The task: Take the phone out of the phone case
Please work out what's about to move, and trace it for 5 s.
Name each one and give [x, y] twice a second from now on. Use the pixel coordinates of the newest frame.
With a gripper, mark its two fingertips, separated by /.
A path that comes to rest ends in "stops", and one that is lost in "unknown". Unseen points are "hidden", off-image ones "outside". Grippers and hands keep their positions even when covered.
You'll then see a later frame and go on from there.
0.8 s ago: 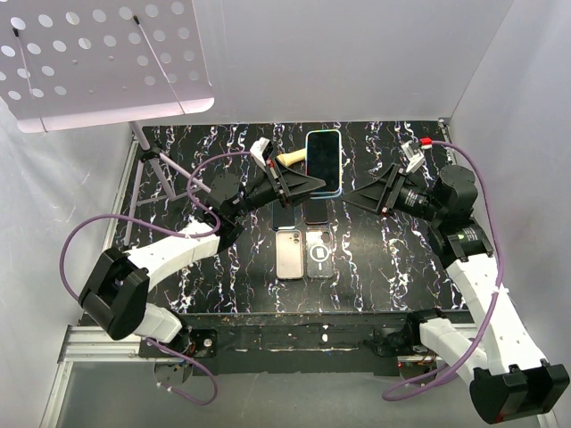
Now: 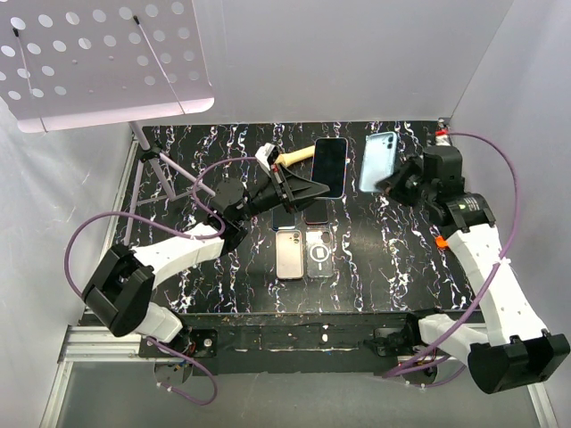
black smartphone: [329, 168] [347, 189] [349, 210] [355, 206] [353, 210] [351, 214] [349, 215] [349, 214] [349, 207] stops
light blue phone case: [377, 162] [424, 193] [423, 202] [402, 220] [376, 245] [363, 256] [358, 257] [355, 260] [359, 250] [358, 245] [356, 253]
robot's left gripper: [329, 188]/[329, 187] [348, 208]/[349, 206] [354, 223]/[355, 222] [357, 221]/[361, 217] [352, 226]/[365, 213] [348, 200]/[361, 187] [338, 224]/[352, 211] [323, 214]/[341, 206] [297, 200]/[320, 200] stops
robot's right gripper: [378, 186]/[378, 186] [420, 217]/[420, 217] [420, 227]/[421, 227] [408, 235]/[409, 236] [376, 271]/[377, 271] [366, 269]/[366, 269] [364, 269]/[364, 269] [361, 277]/[362, 277] [368, 266]/[368, 266] [363, 263]/[364, 263] [360, 269]/[368, 274]

